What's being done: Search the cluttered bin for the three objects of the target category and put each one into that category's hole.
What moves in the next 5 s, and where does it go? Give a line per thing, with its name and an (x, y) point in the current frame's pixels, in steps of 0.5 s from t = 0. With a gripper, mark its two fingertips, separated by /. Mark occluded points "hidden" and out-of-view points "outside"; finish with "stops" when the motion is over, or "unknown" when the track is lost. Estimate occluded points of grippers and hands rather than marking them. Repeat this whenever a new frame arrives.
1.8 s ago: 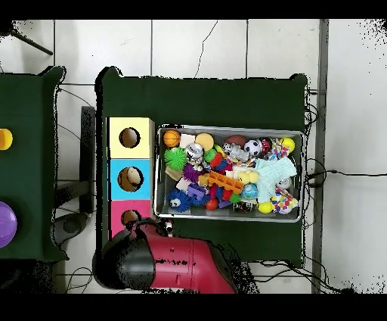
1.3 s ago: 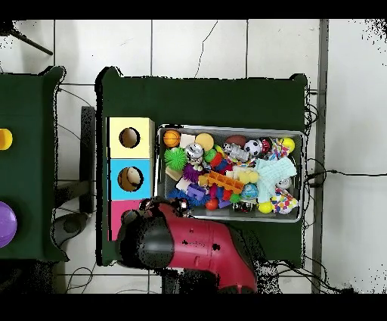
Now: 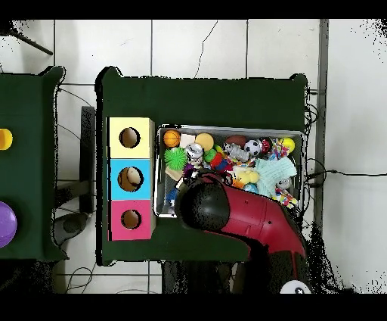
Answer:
gripper: (204, 170)/(218, 171) (213, 160)/(227, 162) (220, 157)/(233, 159) (221, 156)/(233, 158) (216, 156)/(228, 157) (202, 157)/(214, 158) (205, 161)/(216, 162) (205, 159)/(216, 161) (207, 157)/(214, 159) (210, 157)/(213, 158) (204, 163)/(208, 164)

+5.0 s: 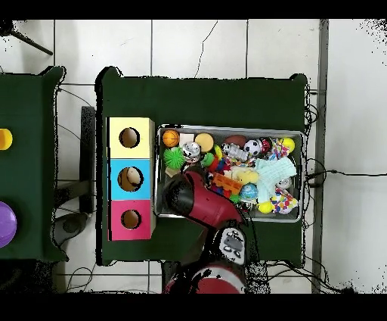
blue and silver robot toy: hidden hidden hidden hidden hidden (201, 157) (195, 157) (191, 156) stops
shiny silver ball: (191, 150) (189, 149) (193, 153) (193, 153) (188, 154) (182, 157) (177, 159) (173, 165) (171, 175) stops
silver robot toy: (235, 151) (231, 153) (231, 153) (229, 152) (226, 152) stops
gripper: (203, 164)/(207, 165) (199, 174)/(201, 175) (208, 170)/(209, 170) (224, 153)/(225, 154) (210, 157)/(211, 158) (193, 165)/(194, 166) (189, 166)/(194, 167) (176, 169)/(187, 170) (166, 173)/(178, 173) (166, 180)/(178, 182) (171, 179)/(183, 182)

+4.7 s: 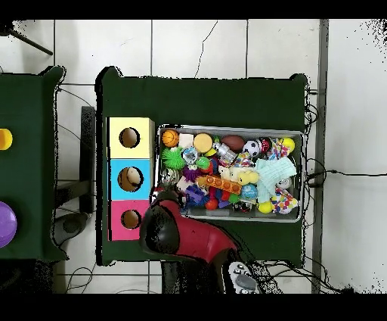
gripper: (165, 183)/(177, 185) (176, 174)/(188, 178) (186, 163)/(198, 167) (189, 155)/(201, 159) (189, 148)/(201, 152) (181, 144)/(193, 148) (177, 144)/(188, 148) (180, 144)/(191, 149) (183, 144)/(194, 149) (185, 142)/(196, 148) (190, 146)/(200, 151)

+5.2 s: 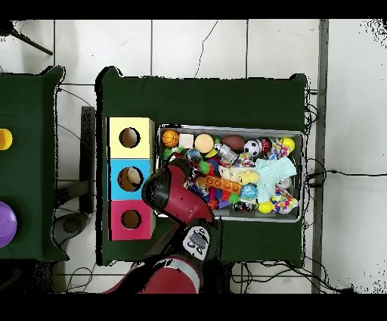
blue and silver robot toy: (193, 156) (193, 156) (193, 157) (193, 160) (185, 167) (180, 158) (164, 167) (146, 179) (139, 181) (135, 179) (132, 176)
gripper: (191, 151)/(200, 156) (189, 153)/(199, 158) (191, 154)/(196, 157) (192, 158)/(198, 161) (184, 167)/(190, 170) (177, 157)/(183, 161) (166, 164)/(172, 167) (141, 178)/(147, 182) (138, 177)/(143, 182) (133, 177)/(138, 182) (132, 172)/(137, 177)

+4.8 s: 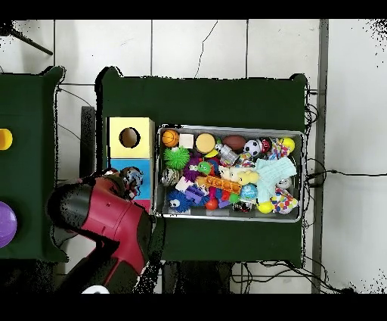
blue and silver robot toy: (133, 177) (132, 175) (131, 174) (130, 175) (126, 175) (131, 178) (134, 179) hidden hidden hidden (136, 179)
gripper: (132, 175)/(137, 180) (131, 167)/(136, 172) (129, 165)/(136, 171) (126, 164)/(136, 173) (115, 168)/(125, 177) (109, 170)/(118, 180) (110, 168)/(120, 178) (136, 163)/(145, 173) (175, 147)/(184, 158) (190, 142)/(200, 153) (210, 141)/(220, 150)

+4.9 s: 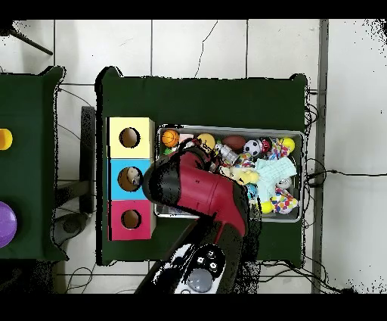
gripper: (207, 141)/(218, 150) (221, 145)/(232, 153) (229, 149)/(240, 157) (242, 153)/(252, 159) (249, 153)/(260, 159) (248, 153)/(259, 158) (247, 154)/(258, 159) (245, 150)/(255, 154) (246, 151)/(256, 154) (243, 157)/(254, 160) (244, 157)/(254, 161)

